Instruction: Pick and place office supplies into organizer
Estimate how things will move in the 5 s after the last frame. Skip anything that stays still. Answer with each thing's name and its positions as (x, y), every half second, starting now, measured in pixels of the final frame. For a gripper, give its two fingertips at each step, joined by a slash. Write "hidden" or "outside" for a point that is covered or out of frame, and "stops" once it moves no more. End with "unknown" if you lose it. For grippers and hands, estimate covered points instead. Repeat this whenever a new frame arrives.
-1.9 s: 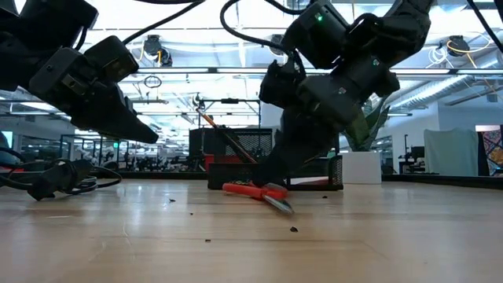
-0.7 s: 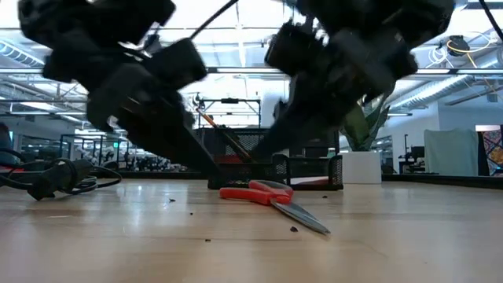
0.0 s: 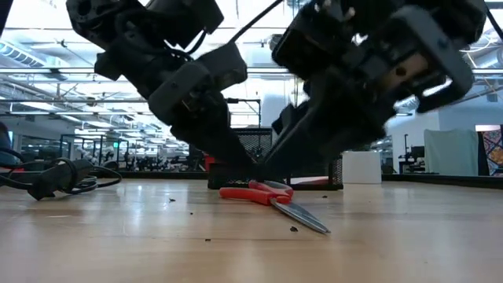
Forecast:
red-handled scissors: (272, 200) (276, 201) (291, 203) (296, 203) (290, 201) (289, 201) (288, 201) (286, 201) (282, 200) (287, 194) (301, 164)
robot's left gripper: (257, 168)/(257, 168) (241, 211)/(241, 211) (226, 226)/(226, 226) (229, 218)/(229, 218) (238, 125)/(237, 124) (203, 134)/(201, 133) (184, 144)/(183, 144) (184, 140)/(183, 140) (184, 140)/(182, 141) (183, 140)/(181, 141) (172, 150)/(170, 151)
robot's right gripper: (270, 165)/(261, 171) (284, 214)/(281, 215) (315, 228)/(312, 229) (320, 224)/(317, 225) (313, 188)/(310, 190) (237, 99)/(231, 107) (229, 165)/(224, 167) (226, 171)/(220, 175) (261, 255)/(251, 248) (258, 254)/(256, 253) (242, 149)/(240, 149)

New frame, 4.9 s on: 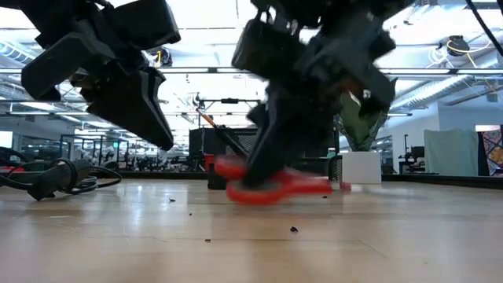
red-handled scissors: (305, 183) (283, 86) (291, 14) (284, 0) (281, 0) (277, 0) (271, 0) (266, 0) (265, 0) (262, 0) (258, 0)
robot's left gripper: (176, 147)/(174, 148) (193, 135)/(193, 135) (200, 98)/(201, 99) (217, 9)/(220, 8) outside outside outside outside outside outside outside
robot's right gripper: (246, 179)/(244, 180) (228, 61)/(227, 62) outside outside outside outside outside outside outside outside outside

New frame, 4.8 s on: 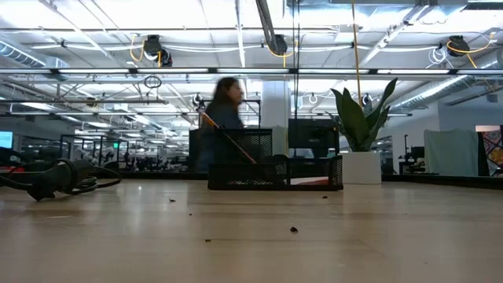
red-handled scissors: (259, 0) (255, 1) (252, 2) (253, 6) (255, 9) (266, 9) (276, 15) (285, 24) (288, 33) (281, 0) (275, 4)
robot's left gripper: outside outside outside outside outside outside outside outside (283, 15)/(285, 13) outside outside
robot's right gripper: outside outside outside outside outside outside (247, 6)/(260, 3) (265, 60)/(274, 40) (266, 78)/(277, 53) (280, 51)/(297, 30) (286, 45)/(304, 25)

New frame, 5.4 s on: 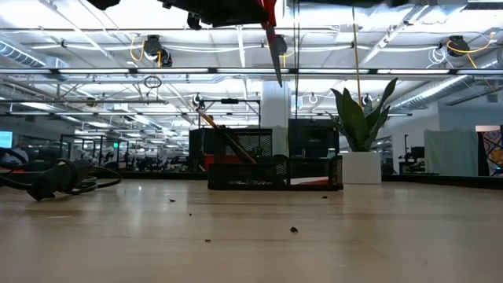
red-handled scissors: (270, 19) (270, 19) (265, 36) (259, 52) (253, 69) (244, 62) stops
robot's left gripper: (265, 14)/(267, 13) (266, 15)/(268, 14) (261, 30)/(264, 30) (256, 63)/(259, 62) (251, 66)/(254, 65) (235, 59)/(237, 57) (238, 55)/(240, 54) stops
robot's right gripper: (290, 2)/(291, 2) outside (371, 35)/(371, 35) (360, 29)/(360, 29) (357, 49)/(357, 49) (358, 51)/(358, 51) (366, 73)/(366, 73) (382, 50)/(382, 50) outside outside outside

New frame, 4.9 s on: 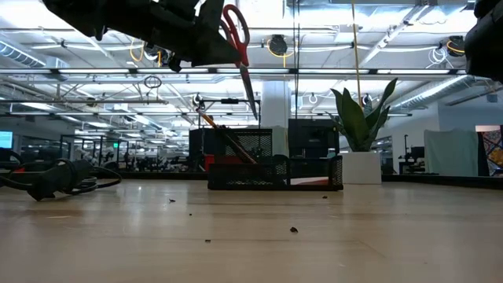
red-handled scissors: (241, 59) (243, 64) (242, 85) (243, 108) (242, 117) (243, 119) (246, 119) (249, 121) (253, 123) (263, 126) (263, 126)
robot's left gripper: (239, 57)/(241, 56) (240, 61)/(242, 60) (238, 81)/(240, 80) (242, 107)/(244, 106) (241, 115)/(243, 114) (241, 118)/(243, 118) (242, 119)/(248, 117) (251, 94)/(261, 90) (250, 92)/(260, 90) (235, 29)/(243, 22) outside

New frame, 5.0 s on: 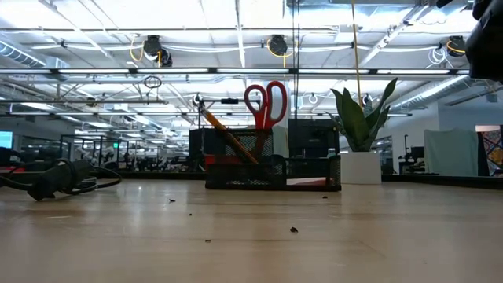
robot's left gripper: outside (119, 27)/(119, 27) (123, 32)/(123, 32) (86, 14)/(86, 14) outside (90, 22)/(90, 22) (126, 57)/(125, 57) (129, 70)/(128, 69) (128, 75)/(128, 75) (128, 75)/(128, 75) (135, 76)/(134, 76)
robot's right gripper: outside outside outside outside outside outside outside (387, 10)/(387, 10) (354, 32)/(354, 32) (345, 47)/(345, 47) (355, 37)/(355, 37)

